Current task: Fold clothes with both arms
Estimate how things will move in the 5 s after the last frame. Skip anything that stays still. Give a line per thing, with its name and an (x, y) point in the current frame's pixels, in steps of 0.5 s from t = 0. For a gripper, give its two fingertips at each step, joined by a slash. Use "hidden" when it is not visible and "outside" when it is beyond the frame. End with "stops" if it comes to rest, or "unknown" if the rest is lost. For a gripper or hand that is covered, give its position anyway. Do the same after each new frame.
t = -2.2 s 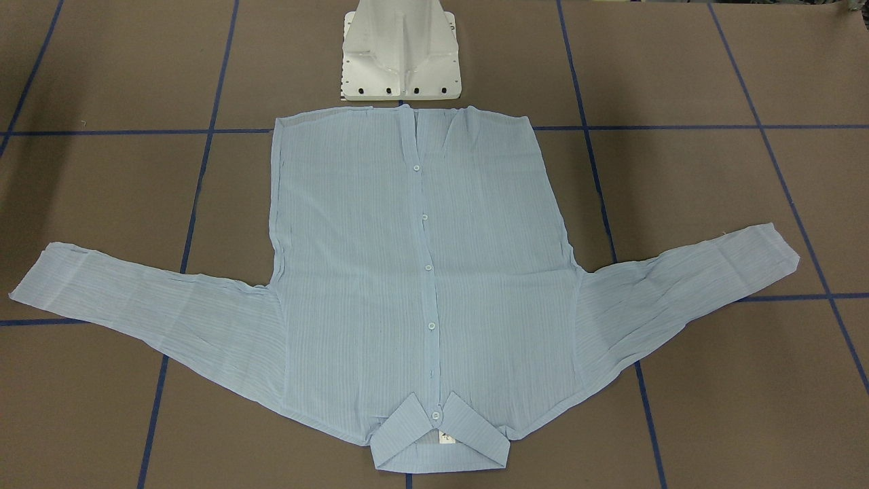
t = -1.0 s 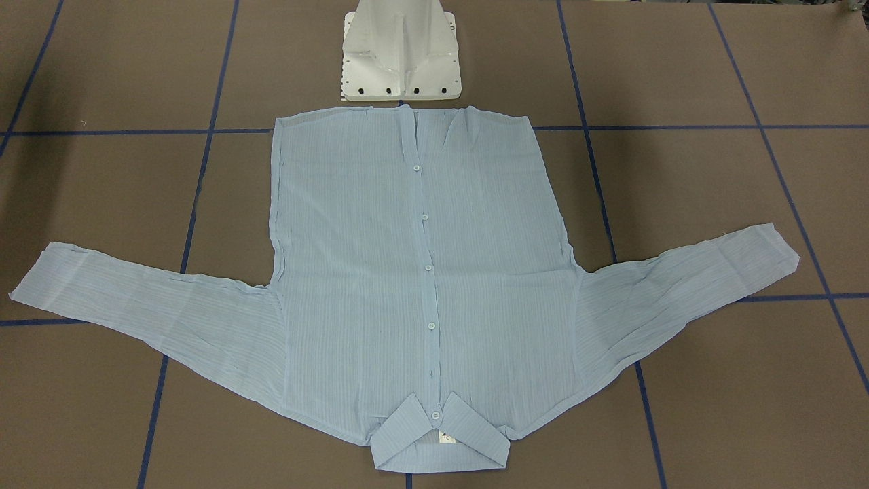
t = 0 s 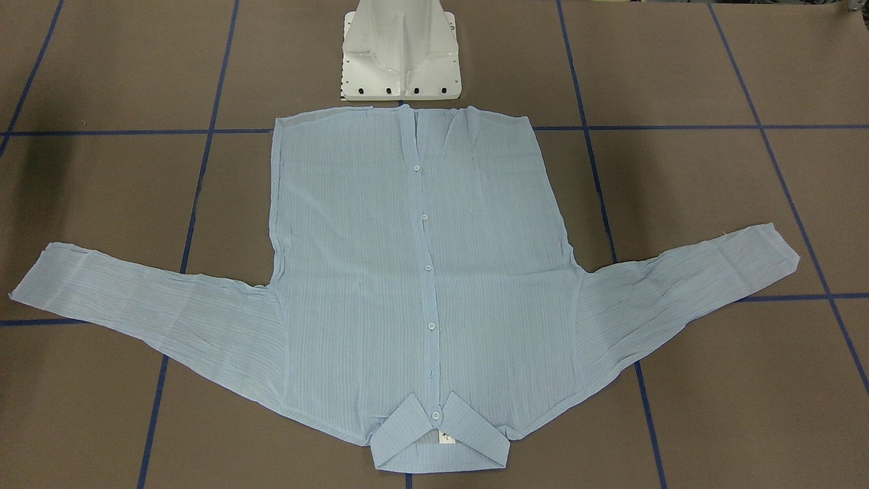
light blue button-up shirt: (414, 288) (414, 288) (414, 288) (414, 288) (415, 288) (418, 288) (421, 288) (431, 288) (443, 288) (453, 288) (458, 288)
robot's right gripper: outside (7, 274)/outside (38, 279)/(2, 277) (48, 281)/(20, 280) (47, 280)/(21, 278) (36, 281)/(33, 281) (53, 291)/(52, 291) (155, 330)/(154, 330) (319, 331)/(318, 331) (436, 311)/(435, 311) (488, 284)/(487, 285)

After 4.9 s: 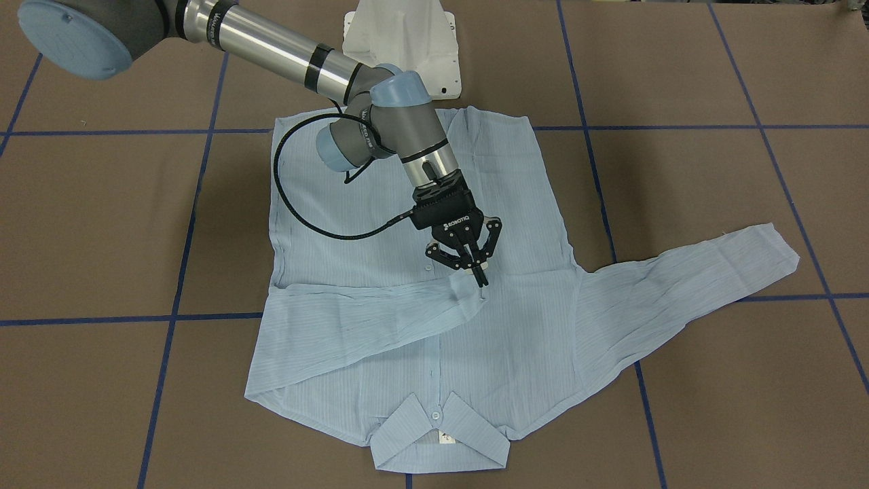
robot's left gripper: outside outside outside outside outside (862, 229)/(821, 222) (833, 229)/(799, 224) (804, 231)/(771, 225) (787, 231)/(754, 224) stops
robot's right gripper: (483, 287)/(482, 287) (513, 269)/(513, 269) (528, 256)/(495, 267) (464, 295)/(409, 301) (275, 324)/(208, 336) (104, 319)/(26, 337) (75, 317)/outside (71, 315)/outside (69, 313)/outside (66, 309)/outside (65, 306)/outside

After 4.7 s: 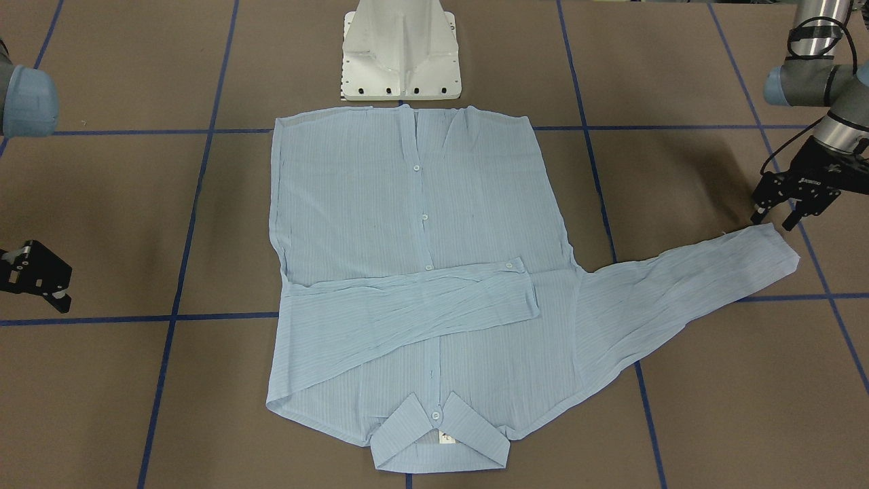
light blue button-up shirt: (462, 285) (462, 285) (462, 285) (462, 285) (462, 285) (461, 285) (458, 285) (449, 285) (438, 285) (430, 285) (428, 283)
robot's left gripper: (783, 230)/(753, 224) (780, 231)/(757, 227) (779, 232)/(757, 228) (777, 232)/(756, 228) (772, 232)/(759, 229) (763, 230)/(762, 230) (735, 233)/(735, 233) (668, 266)/(667, 266) (542, 303)/(541, 303) (417, 286)/(417, 286) (360, 254)/(359, 254)

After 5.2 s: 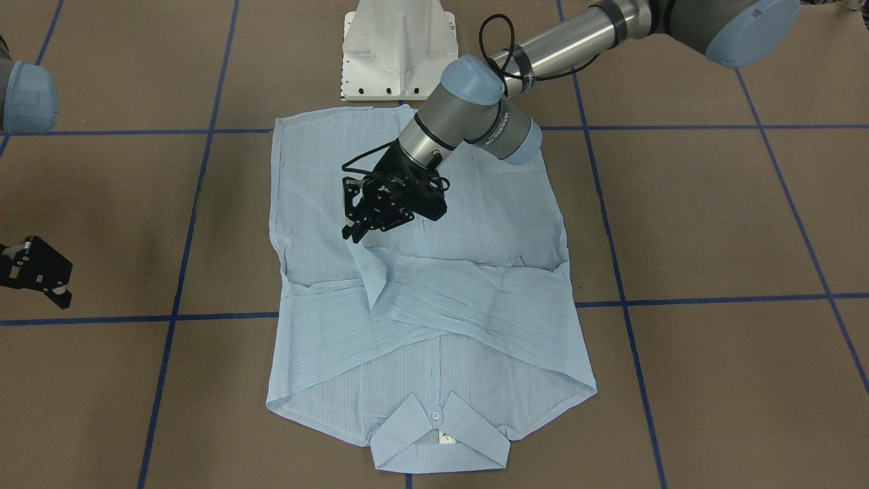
robot's left gripper: (351, 240)/(347, 239) (398, 249)/(355, 232) (461, 232)/(415, 211) (538, 197)/(495, 180) (551, 158)/(512, 149) (542, 135)/(505, 130) (530, 122)/(505, 120) (529, 122)/(507, 121) (530, 123)/(509, 122) (522, 124)/(517, 124) (518, 124)/(518, 124)
robot's right gripper: (66, 303)/outside (85, 295)/(9, 310) (190, 247)/(126, 254) (282, 183)/(230, 184) (296, 146)/(248, 147) stops

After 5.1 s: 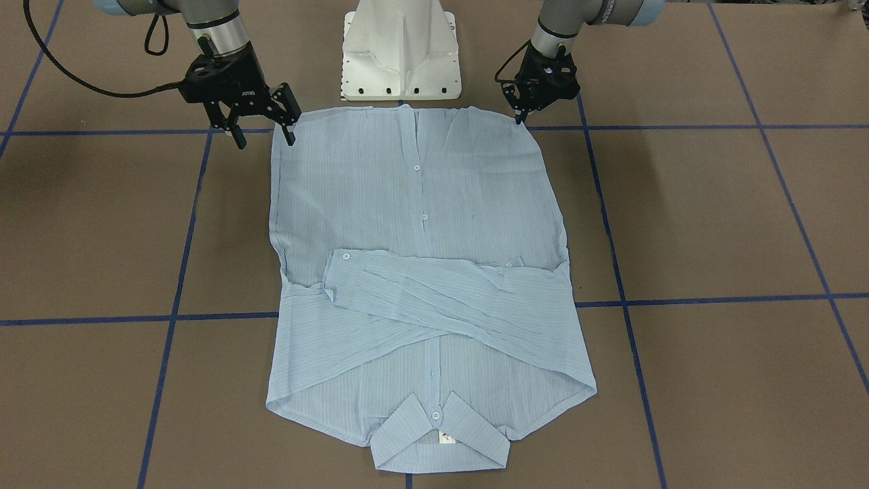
light blue button-up shirt: (426, 283) (426, 283) (426, 283) (426, 283) (426, 283) (425, 273) (423, 263) (422, 254) (422, 245) (422, 237) (426, 262)
robot's left gripper: (518, 124)/(518, 123) (512, 119)/(512, 119) (512, 120)/(512, 120) (514, 121)/(513, 121) (514, 121)/(514, 121) (514, 120)/(514, 120) (522, 98)/(522, 98) (534, 20)/(533, 20) (533, 44)/(532, 44) (554, 125)/(554, 125) (571, 198)/(571, 198)
robot's right gripper: (292, 145)/(247, 148) (286, 139)/(246, 142) (286, 132)/(259, 133) (286, 128)/(266, 129) (286, 125)/(271, 126) (279, 125)/(279, 125) (274, 95)/(274, 95) (262, 25)/(262, 25) (260, 20)/(260, 20) (263, 82)/(263, 82) (277, 193)/(277, 193)

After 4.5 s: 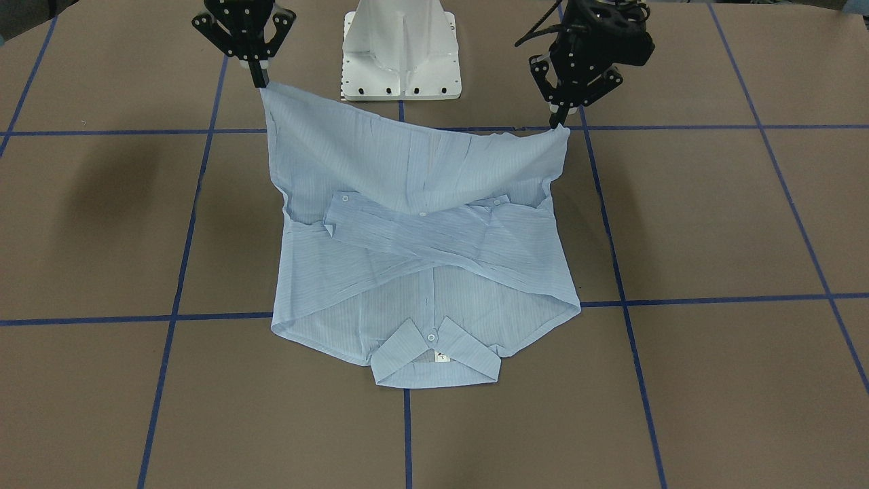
light blue button-up shirt: (422, 236) (426, 264) (429, 281) (430, 282) (430, 283) (430, 283) (430, 283) (430, 283) (430, 283) (465, 293) (531, 316)
robot's left gripper: (555, 128)/(555, 128) (572, 203)/(572, 203) (581, 295)/(581, 295) (594, 328)/(594, 328) (592, 321)/(577, 321) (610, 261)/(559, 254) (588, 219)/(545, 213) (569, 212)/(539, 209) (550, 209)/(549, 209) (593, 229)/(593, 229) (699, 328)/(698, 328)
robot's right gripper: (263, 86)/(263, 86) (278, 199)/(278, 199) (287, 289)/(287, 289) (280, 319)/(280, 319) (287, 316)/(275, 315) (294, 306)/(244, 305) stops

